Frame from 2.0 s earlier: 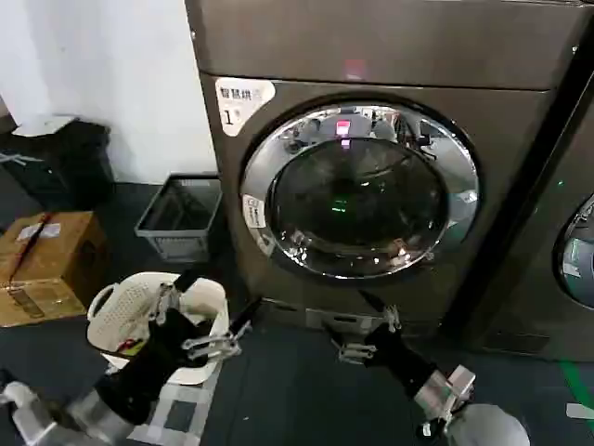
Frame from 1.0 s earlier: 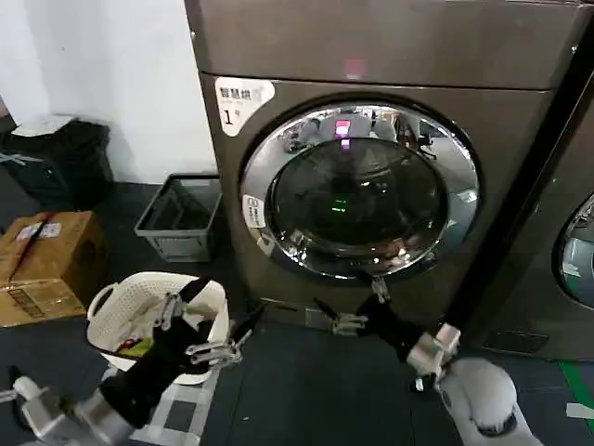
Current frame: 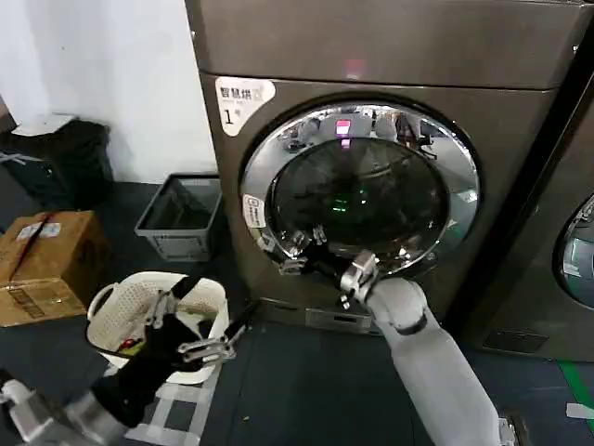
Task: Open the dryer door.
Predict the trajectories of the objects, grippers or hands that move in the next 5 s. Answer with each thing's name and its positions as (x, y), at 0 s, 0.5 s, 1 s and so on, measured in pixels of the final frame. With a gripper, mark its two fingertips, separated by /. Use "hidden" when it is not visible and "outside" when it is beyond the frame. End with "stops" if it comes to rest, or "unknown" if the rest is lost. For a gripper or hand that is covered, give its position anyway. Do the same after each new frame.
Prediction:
round chrome and glass dryer door: (359, 190) (359, 190) (359, 190) (358, 196) (356, 205) (357, 216) (358, 227) (363, 237) (367, 247) (369, 254) (371, 256)
robot's left gripper: (210, 269)/(250, 295) (211, 266)/(250, 293) (211, 267)/(251, 294) (209, 267)/(248, 293) (194, 263)/(234, 288) (172, 247)/(213, 270) (141, 240)/(178, 256) (146, 229)/(178, 245) (184, 221)/(210, 240) (239, 238)/(261, 262) (274, 248)/(294, 274)
robot's right gripper: (261, 235)/(284, 213) (246, 230)/(269, 208) (241, 233)/(263, 211) (237, 245)/(256, 219) (235, 278)/(249, 245) (242, 309)/(252, 270) (248, 332)/(256, 289) (262, 368)/(265, 318) (281, 391)/(280, 335) (310, 376)/(311, 325) (360, 358)/(365, 311)

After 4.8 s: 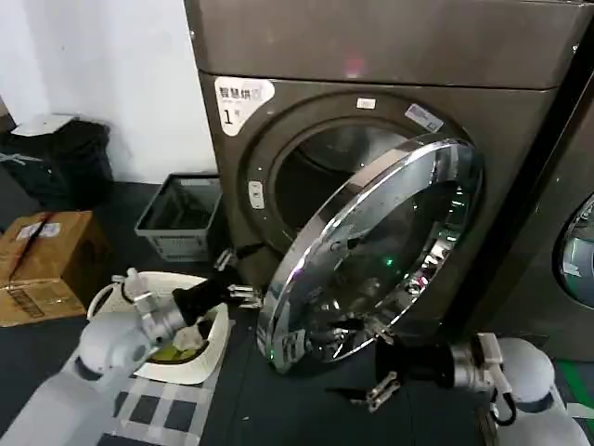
round chrome and glass dryer door: (369, 254) (373, 258) (394, 282) (420, 306) (489, 317) (521, 319) (539, 315) (555, 309) (566, 297) (573, 278) (575, 273)
robot's left gripper: (262, 245)/(283, 270) (289, 251)/(309, 277) (313, 266)/(332, 297) (346, 287)/(364, 327) (392, 307)/(409, 353) (439, 325)/(458, 374) (483, 329)/(505, 379) (513, 313)/(542, 358) (539, 308)/(573, 352) (511, 294)/(540, 330) (494, 293)/(520, 327)
robot's right gripper: (333, 375)/(335, 325) (421, 329)/(434, 287) (504, 293)/(537, 267) outside outside outside outside outside stops

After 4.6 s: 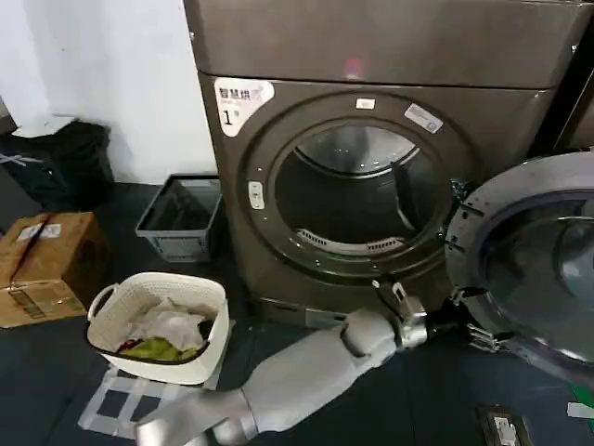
robot's left gripper: (503, 293)/(531, 328) (494, 292)/(521, 326) (519, 290)/(548, 327) (575, 278)/outside (536, 268)/(571, 314) (482, 252)/(510, 299) (395, 258)/(411, 301) (292, 259)/(300, 296) (210, 281)/(215, 314) (167, 291)/(171, 323) (135, 298)/(139, 330)

